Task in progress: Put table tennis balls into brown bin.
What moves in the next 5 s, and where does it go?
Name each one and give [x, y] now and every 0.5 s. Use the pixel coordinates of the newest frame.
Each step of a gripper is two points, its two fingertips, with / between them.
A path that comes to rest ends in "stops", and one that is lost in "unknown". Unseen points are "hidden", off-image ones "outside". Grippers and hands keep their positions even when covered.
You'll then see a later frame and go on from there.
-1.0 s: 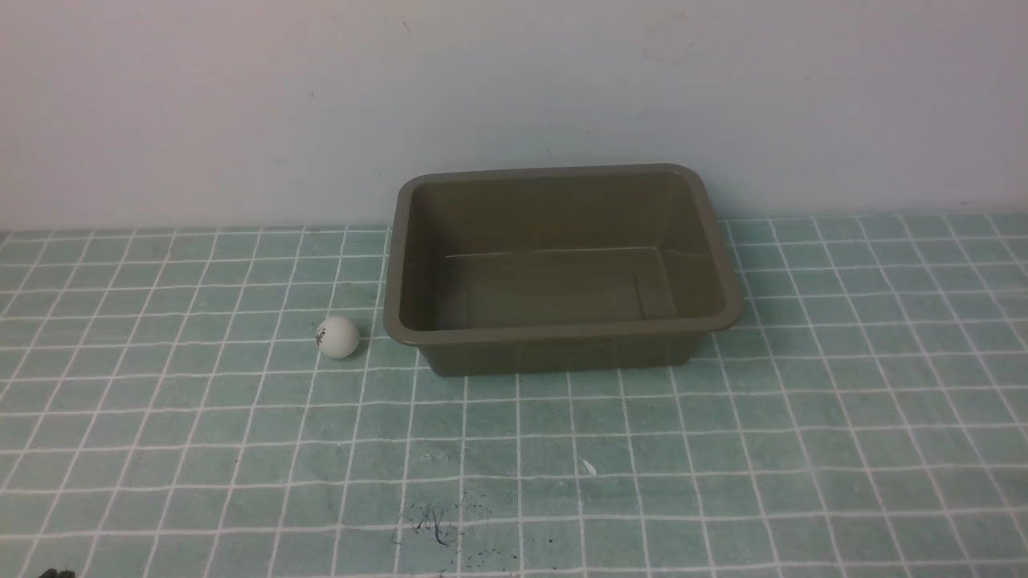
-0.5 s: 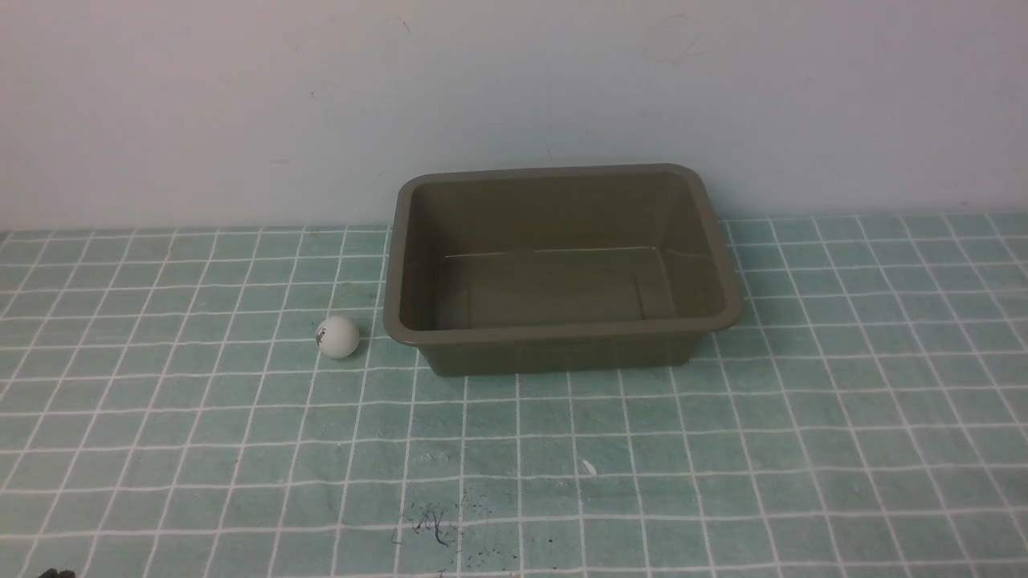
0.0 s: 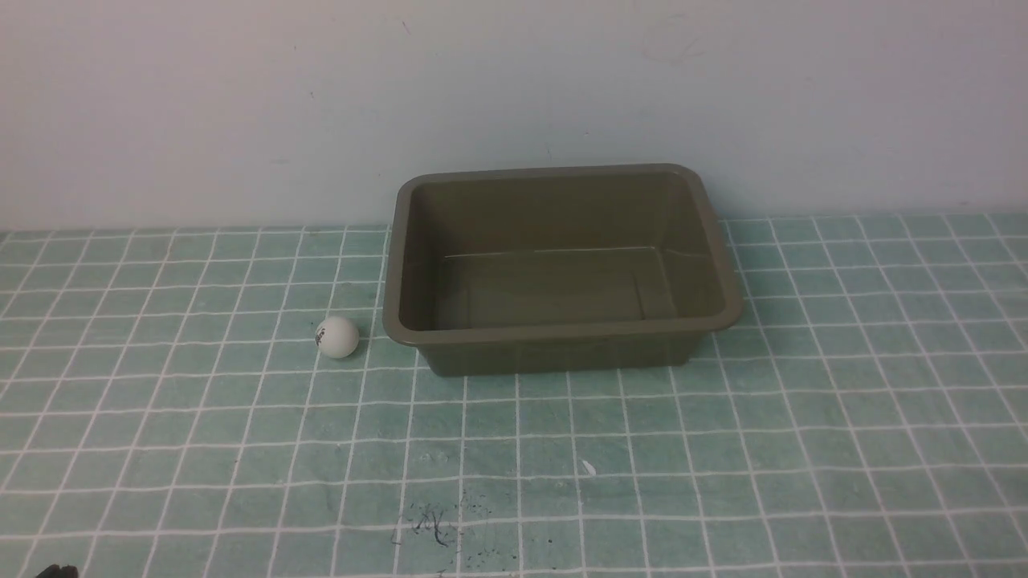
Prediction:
white table tennis ball: [337, 337] [337, 337] [337, 337] [337, 337] [337, 337] [318, 313] [455, 269] [554, 310] [613, 298] [640, 283] [644, 273]
robot's left gripper: outside outside [195, 355]/[195, 355] [296, 308]/[296, 308] [304, 288]/[351, 293] [315, 333]/[348, 336] [455, 190]/[491, 196] [307, 9]/[314, 10] outside outside outside

